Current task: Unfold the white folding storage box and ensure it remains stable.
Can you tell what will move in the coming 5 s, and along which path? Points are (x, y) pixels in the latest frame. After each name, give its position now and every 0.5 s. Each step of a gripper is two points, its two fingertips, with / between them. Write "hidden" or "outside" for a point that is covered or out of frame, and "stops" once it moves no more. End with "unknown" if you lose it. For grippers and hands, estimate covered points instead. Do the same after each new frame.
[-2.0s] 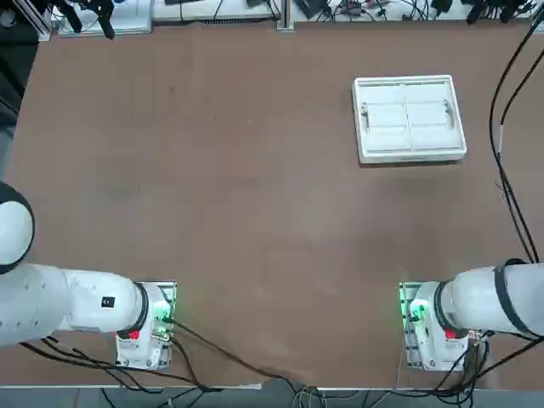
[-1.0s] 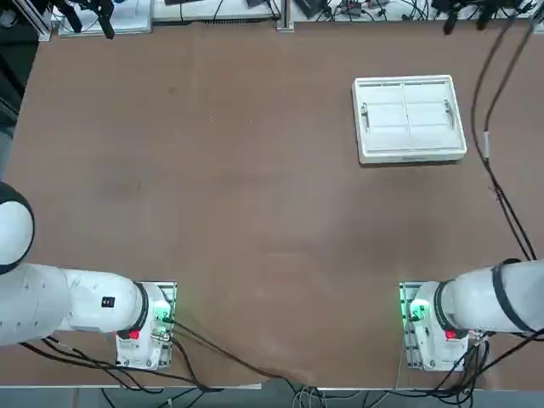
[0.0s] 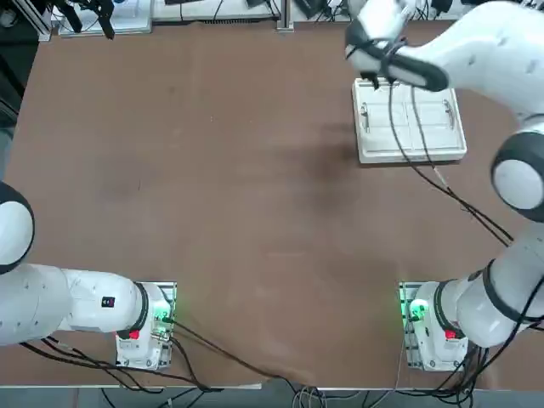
right gripper: (376, 88)/(398, 83) (359, 110)/(379, 104) (352, 119)/(372, 114) (354, 122)/(372, 118) (355, 122)/(371, 119) (358, 122)/(370, 119) stops

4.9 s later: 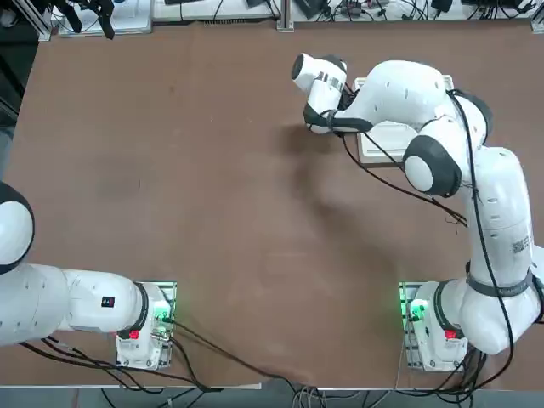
white folding storage box: (410, 120) (410, 120) (410, 119) (411, 117) (413, 114) (414, 111) (416, 108) (417, 106) (418, 105) (420, 103) (424, 99)
right gripper: (360, 121)/(366, 119) (360, 120)/(366, 118) (360, 117)/(366, 115) (361, 113)/(367, 111) (362, 108)/(368, 106) (363, 102)/(369, 100) (365, 96)/(371, 94) (366, 92)/(372, 91) (367, 89)/(373, 87) (368, 85)/(374, 83) (371, 78)/(377, 76)

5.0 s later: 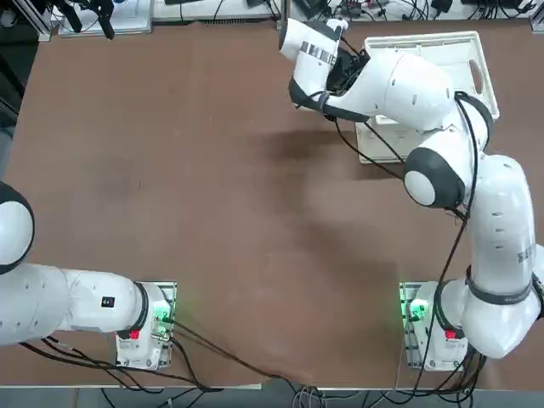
right gripper: (371, 78)/(377, 76) (371, 76)/(377, 75) (371, 74)/(377, 72) (371, 75)/(377, 73) (371, 75)/(377, 73) (371, 76)/(378, 74) (367, 76)/(382, 73) (362, 75)/(384, 70) (363, 67)/(387, 61) (373, 47)/(398, 41) (396, 40)/(417, 31)

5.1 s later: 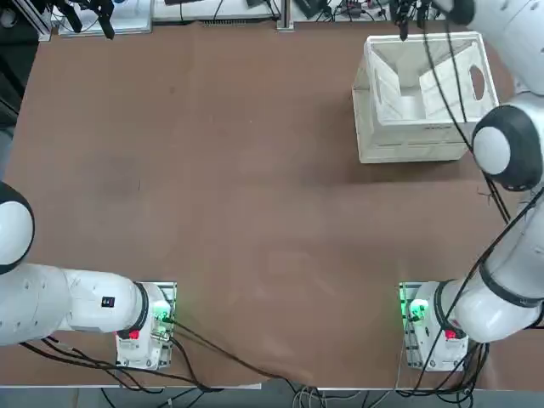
right gripper: (403, 40)/(422, 29) (402, 54)/(416, 47) (401, 68)/(410, 65) (399, 81)/(405, 80) (396, 88)/(402, 89) (390, 91)/(396, 94) (384, 96)/(389, 99) (378, 101)/(381, 104) (376, 96)/(379, 100) (381, 97)/(385, 101) (400, 100)/(404, 101)

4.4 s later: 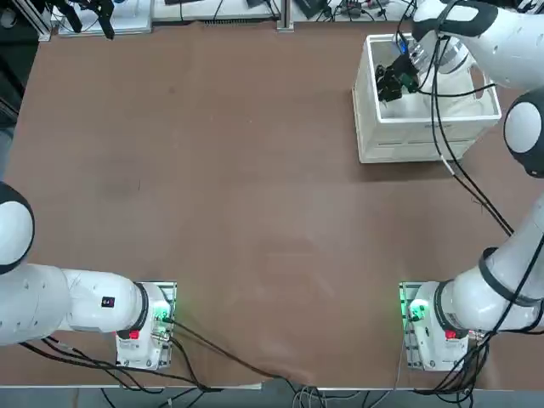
right gripper: (377, 97)/(380, 101) (395, 99)/(399, 101) (414, 101)/(419, 101) (434, 103)/(439, 100) (451, 109)/(457, 105) (457, 116)/(465, 113) (456, 116)/(464, 113) (445, 90)/(453, 87) (449, 64)/(464, 58) (453, 38)/(475, 30) (479, 14)/(506, 11)

